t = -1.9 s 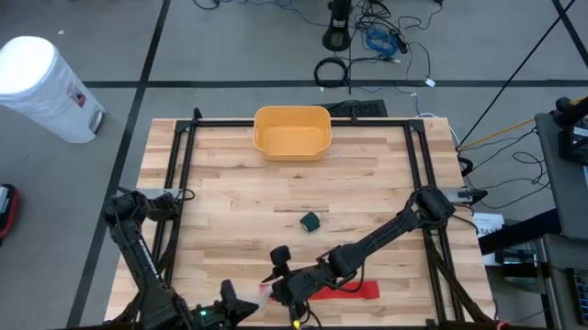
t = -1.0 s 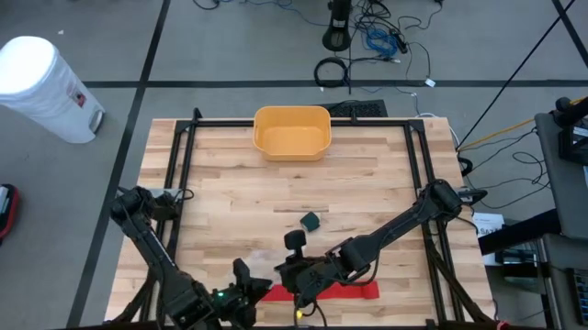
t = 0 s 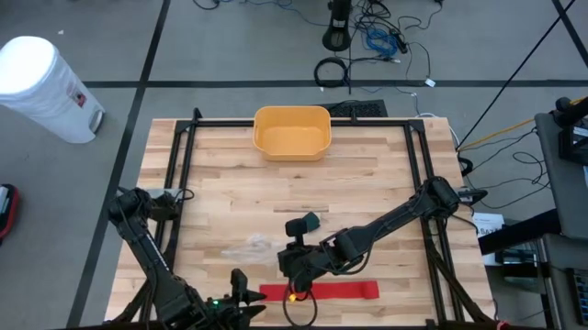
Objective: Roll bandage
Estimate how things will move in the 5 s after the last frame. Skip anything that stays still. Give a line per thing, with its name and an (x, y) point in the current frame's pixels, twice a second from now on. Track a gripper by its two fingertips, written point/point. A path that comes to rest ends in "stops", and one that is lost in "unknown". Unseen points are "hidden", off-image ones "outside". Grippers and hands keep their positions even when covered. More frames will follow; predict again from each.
clear plastic bag: (256, 253) (256, 251) (257, 252) (258, 252) (259, 254) (261, 255) (265, 253) (265, 253) (266, 254) (274, 253) (277, 253)
robot's left gripper: (267, 296)/(266, 306) (269, 303)/(268, 313) (274, 299)/(272, 309) (281, 292)/(280, 300) (286, 275)/(286, 283) (285, 270)/(284, 278) (285, 267)/(284, 275) (290, 277)/(287, 284) (293, 268)/(291, 275) (289, 268)/(286, 275) (291, 275)/(288, 283)
robot's right gripper: (278, 253)/(278, 253) (278, 251)/(278, 251) (279, 256)/(279, 256) (279, 256)/(279, 256) (281, 260)/(281, 260) (282, 263)/(282, 263) (284, 267)/(284, 267) (288, 269)/(288, 269) stops

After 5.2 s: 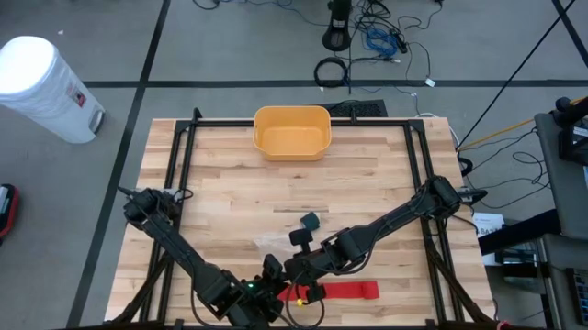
clear plastic bag: (277, 253) (280, 251) (283, 250) (293, 250) (300, 252) (301, 256) (302, 265) (305, 279) (301, 273) (298, 271) (292, 261)
robot's left gripper: (292, 275)/(289, 283) (293, 272)/(291, 279) (292, 269)/(290, 276) (288, 266)/(287, 269) (287, 261)/(287, 264) (284, 268)/(284, 268) (285, 274)/(285, 274) (285, 269)/(285, 269) (274, 262)/(274, 262) (270, 255)/(270, 255) (261, 238)/(261, 238)
robot's right gripper: (290, 269)/(290, 269) (292, 269)/(292, 269) (291, 269)/(291, 269) (291, 269)/(291, 269) (291, 268)/(291, 268) (293, 268)/(293, 268) (292, 265)/(291, 260) (305, 260)/(305, 252) (326, 270)/(326, 262) (321, 262)/(322, 254) (316, 269)/(316, 260)

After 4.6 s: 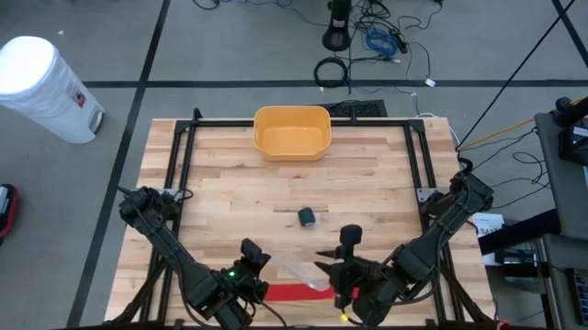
clear plastic bag: (298, 271) (290, 258) (287, 258) (291, 267) stops
robot's left gripper: (270, 255)/(270, 255) (260, 238)/(260, 238) (260, 248)/(260, 248) (267, 256)/(267, 256) (271, 258)/(271, 258) stops
robot's right gripper: (316, 261)/(317, 253) (315, 266)/(315, 258) (302, 271)/(302, 263) (303, 282)/(302, 274) (298, 276)/(298, 268) (295, 283)/(295, 270) (290, 283)/(290, 269) (298, 273)/(298, 261) (294, 279)/(293, 266) stops

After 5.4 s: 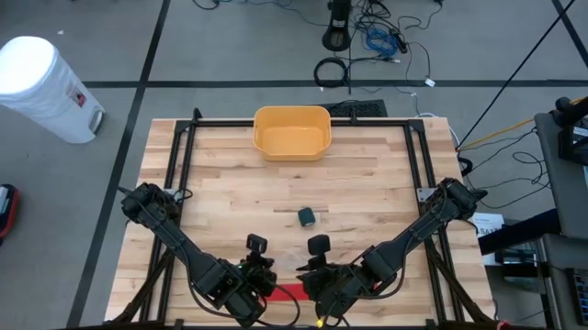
clear plastic bag: (291, 263) (293, 266) (291, 265) (291, 264) (293, 263) (293, 255) (288, 237) (277, 226) (284, 231) stops
robot's left gripper: (273, 259)/(273, 259) (277, 264)/(277, 264) (279, 267)/(279, 273) (295, 261)/(295, 268) (293, 258)/(293, 264) (291, 252)/(291, 253) (289, 243)/(289, 244) (271, 231)/(271, 232) (269, 233)/(269, 233) (272, 238)/(272, 238) (272, 237)/(272, 237)
robot's right gripper: (298, 275)/(297, 270) (303, 267)/(303, 267) (305, 266)/(305, 266) (306, 268)/(306, 268) (306, 269)/(306, 269) (306, 270)/(306, 270) (306, 270)/(306, 270) (301, 260)/(300, 256) (304, 266)/(304, 260) (300, 286)/(299, 268) (313, 263)/(315, 247)

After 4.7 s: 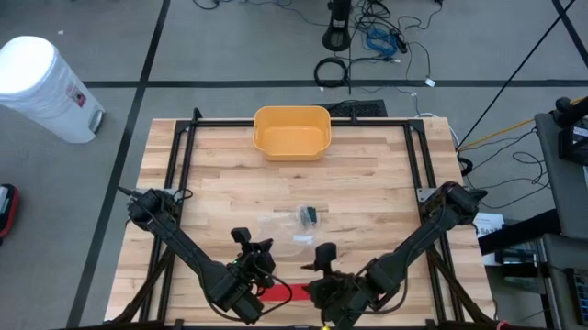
clear plastic bag: (287, 229) (286, 225) (285, 221) stops
dark green bandage roll: (307, 217) (307, 217) (307, 217) (307, 217) (307, 217) (307, 217) (307, 217) (308, 217) (308, 222) (308, 228) (307, 237)
robot's left gripper: (272, 238)/(272, 239) (270, 231)/(270, 231) (270, 225)/(270, 225) (271, 219)/(271, 219) stops
robot's right gripper: (303, 285)/(302, 267) (316, 254)/(319, 239) (309, 238)/(315, 225) (308, 234)/(312, 221) (306, 228)/(309, 217) (305, 222)/(309, 211) (307, 218)/(310, 212) (309, 217)/(311, 213) (311, 220)/(312, 217) (313, 230)/(313, 227) (317, 238)/(319, 235)

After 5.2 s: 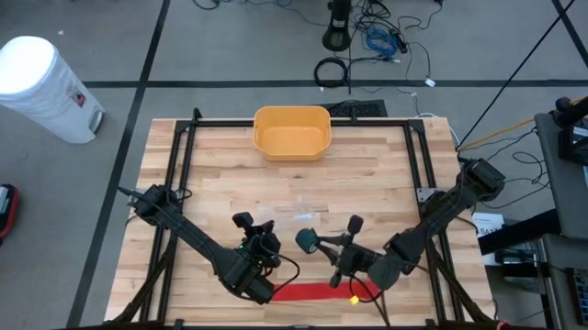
clear plastic bag: (285, 216) (285, 217) (286, 217) (285, 216) (283, 214) (281, 211) (277, 202) (274, 195) (284, 209) stops
dark green bandage roll: (307, 240) (301, 236) (294, 232) (291, 229) (291, 227) (292, 225) (292, 225) (292, 229) (293, 232) (294, 230) (296, 226)
robot's left gripper: (272, 219)/(273, 220) (273, 221)/(273, 222) (273, 224)/(273, 224) (273, 222)/(273, 222) (275, 222)/(275, 222) (276, 219)/(276, 219) (278, 217)/(278, 217) (279, 217)/(280, 217) (279, 215)/(279, 216) (285, 220)/(285, 220) (285, 221)/(285, 221)
robot's right gripper: (313, 240)/(315, 237) (303, 230)/(304, 227) (298, 227)/(299, 223) (295, 228)/(297, 224) (295, 224)/(296, 220) (297, 224)/(298, 221) (298, 225)/(299, 221) (298, 228)/(299, 224) (299, 231)/(300, 228) (299, 226)/(300, 222) (304, 218)/(306, 215)

